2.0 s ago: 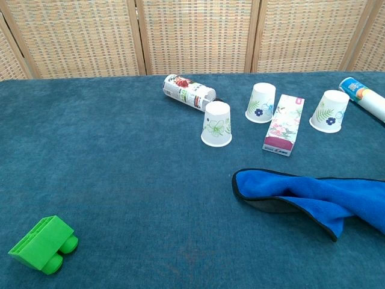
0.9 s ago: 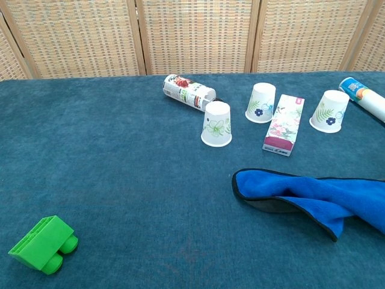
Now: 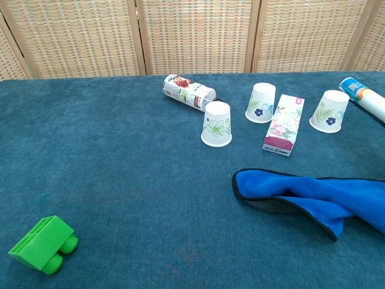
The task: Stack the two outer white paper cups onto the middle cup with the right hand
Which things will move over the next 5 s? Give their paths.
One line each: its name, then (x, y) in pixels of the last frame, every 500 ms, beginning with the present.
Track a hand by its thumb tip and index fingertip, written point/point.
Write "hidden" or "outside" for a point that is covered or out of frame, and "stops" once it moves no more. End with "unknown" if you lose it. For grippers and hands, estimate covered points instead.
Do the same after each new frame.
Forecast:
white paper cup with fern and blue flower: (330, 112) (330, 112) (330, 112) (330, 112) (327, 108) (316, 92) (294, 64) (279, 62) (272, 70) (263, 82) (257, 100)
robot hand with black fingers: outside (371, 65)/(351, 29) (362, 92)/(344, 61) (352, 106)/(336, 81) (340, 109)/(328, 86) (326, 95)/(318, 69) (305, 67)/(296, 38) (289, 66)/(281, 37) (282, 73)/(274, 46) (276, 77)/(267, 49) (272, 80)/(257, 50)

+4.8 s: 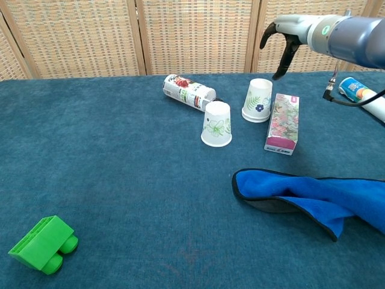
white paper cup with green flower: (217, 125) (217, 125) (217, 125) (217, 125) (217, 125) (217, 126) (215, 117) (228, 85) (247, 68) (260, 71) (262, 83)
robot hand with black fingers: (274, 78)/(262, 48) (269, 82)/(252, 52) (237, 107)/(212, 70) (226, 110)/(206, 78) (230, 119)/(213, 91) (227, 125)/(214, 100) (223, 119)/(211, 94) (236, 86)/(226, 59) (255, 70)/(246, 43) (267, 72)/(260, 47) (275, 76)/(266, 54)

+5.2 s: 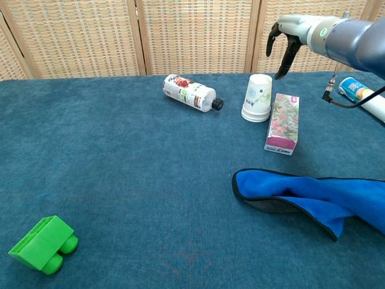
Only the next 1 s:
robot hand with black fingers: (277, 78)/(268, 55) (293, 78)/(279, 40) outside

